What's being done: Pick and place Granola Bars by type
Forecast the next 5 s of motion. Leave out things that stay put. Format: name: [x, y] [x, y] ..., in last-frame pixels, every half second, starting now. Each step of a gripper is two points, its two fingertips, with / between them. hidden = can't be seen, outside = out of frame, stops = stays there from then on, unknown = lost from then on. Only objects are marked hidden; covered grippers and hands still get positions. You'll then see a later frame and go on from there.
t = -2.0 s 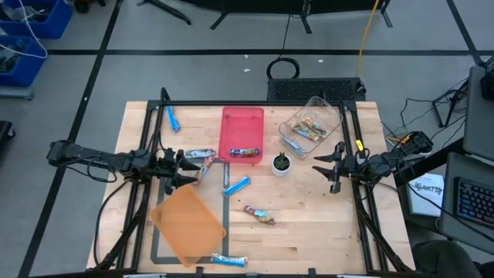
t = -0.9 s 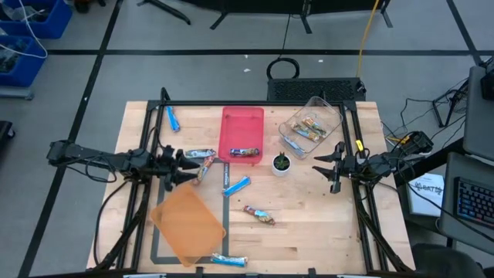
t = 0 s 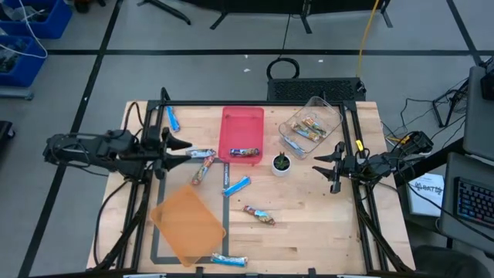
blue granola bar: [237, 186] [237, 186] [237, 186] [237, 186] [237, 186] [237, 188] [238, 192] [239, 196] stops
robot's left gripper: [193, 145]/[192, 157] [202, 165]/[197, 179] [211, 169]/[213, 182] [217, 175]/[223, 186] [223, 174]/[229, 185] [231, 172]/[237, 183] [230, 175]/[236, 186] [235, 181]/[240, 192] [235, 189]/[234, 202] [238, 189]/[235, 202] [240, 190]/[237, 202]

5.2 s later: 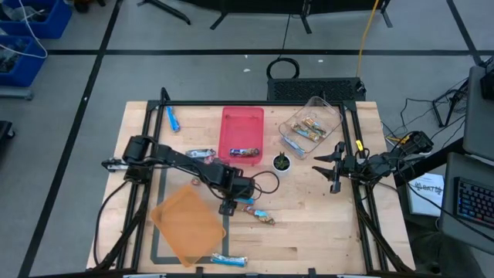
blue granola bar: [240, 198] [240, 198] hidden hidden [193, 175] [180, 190] [181, 197] [180, 200] [178, 203] [182, 208] [184, 212]
robot's left gripper: [238, 191]/[235, 203] [237, 194]/[237, 198] [233, 189]/[233, 190] [205, 181]/[205, 181] [186, 181]/[186, 182] [174, 192]/[174, 192] [178, 200]/[178, 200] [181, 202]/[181, 202] [177, 205]/[177, 205] [179, 208]/[181, 215] [197, 210]/[195, 222]

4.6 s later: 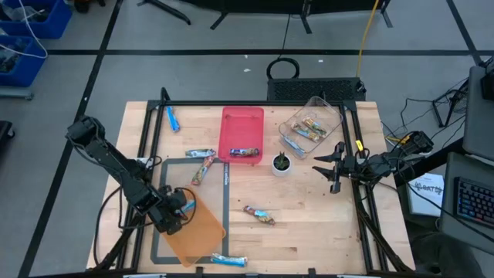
robot's left gripper: [181, 209]/[183, 218] [199, 209]/[197, 221] [217, 182]/[216, 194] [226, 165]/[224, 178] [230, 170]/[226, 182] [239, 173]/[234, 185] [250, 190]/[244, 201] [255, 200]/[248, 211] [256, 204]/[250, 214] stops

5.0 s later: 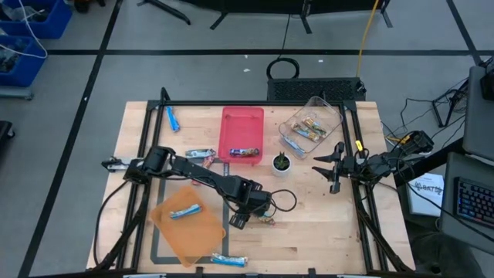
brown granola bar with blue label: [259, 215] [259, 216] [254, 211] [250, 193] [231, 166] [209, 153] [189, 158] [179, 172] [180, 184] [181, 195] [179, 203]
robot's left gripper: [253, 205]/[248, 215] [253, 208]/[251, 213] [244, 207]/[243, 209] [241, 189]/[241, 191] [219, 167]/[220, 169] [195, 153]/[195, 154] [175, 162]/[175, 163] [170, 181]/[171, 183] [169, 193]/[169, 194] [174, 203]/[174, 204] [171, 209]/[171, 210]

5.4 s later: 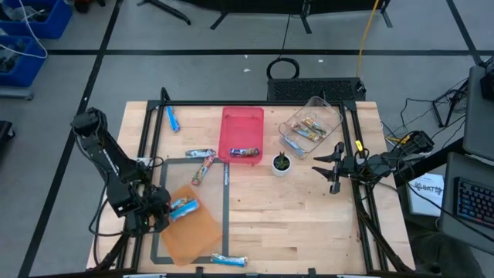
orange plastic lid: [184, 225] [182, 225] [181, 233] stops
robot's left gripper: [171, 210]/[171, 211] [168, 209]/[170, 215] [173, 210]/[175, 219] [183, 183]/[186, 192] [200, 146]/[206, 153] [204, 144]/[211, 149] [199, 148]/[210, 154] [191, 157]/[204, 163] [193, 168]/[206, 172] stops

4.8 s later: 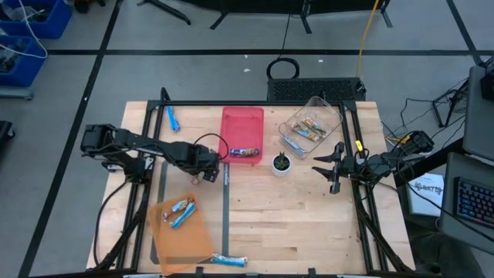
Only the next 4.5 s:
brown and pink granola bar: [203, 170] [203, 170] [202, 171] [202, 172] [202, 174] [197, 176] [187, 177] [181, 184] [181, 198] [181, 212]
robot's left gripper: [195, 168]/[207, 173] [193, 171]/[206, 177] [195, 172]/[207, 177] [203, 172]/[207, 174] [207, 174]/[207, 175] [200, 174]/[200, 174] [193, 173]/[193, 173] [182, 187]/[182, 187] [177, 206]/[177, 206] [178, 221]/[178, 221]

